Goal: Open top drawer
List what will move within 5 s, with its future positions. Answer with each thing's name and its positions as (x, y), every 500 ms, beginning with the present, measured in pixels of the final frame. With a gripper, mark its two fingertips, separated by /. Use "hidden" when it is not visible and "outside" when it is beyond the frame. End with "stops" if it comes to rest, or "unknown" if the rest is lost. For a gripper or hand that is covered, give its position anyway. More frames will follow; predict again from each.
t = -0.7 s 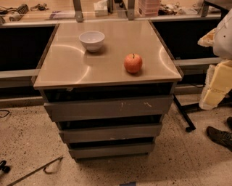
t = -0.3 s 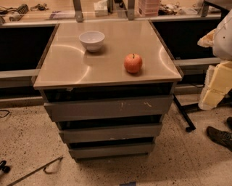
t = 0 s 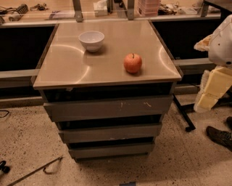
robot gripper with yellow fingers: (195, 47)/(199, 110) (182, 63)/(185, 120) (172, 72)/(176, 126) (164, 79)/(169, 131) (156, 86)/(162, 136) (146, 90)/(154, 137) (142, 91)/(149, 136) (139, 90)/(146, 133) (135, 91)/(141, 131) (132, 92)/(137, 130) (132, 92)/(137, 130)

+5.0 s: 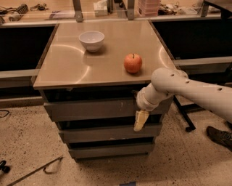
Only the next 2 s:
gray top drawer: (109, 103) (109, 104) (109, 105) (109, 110) (110, 115)
robot gripper with yellow fingers: (132, 92)/(137, 130) (131, 94)/(138, 132) (129, 97)/(138, 135) (131, 103)/(142, 142) (132, 109)/(145, 149)

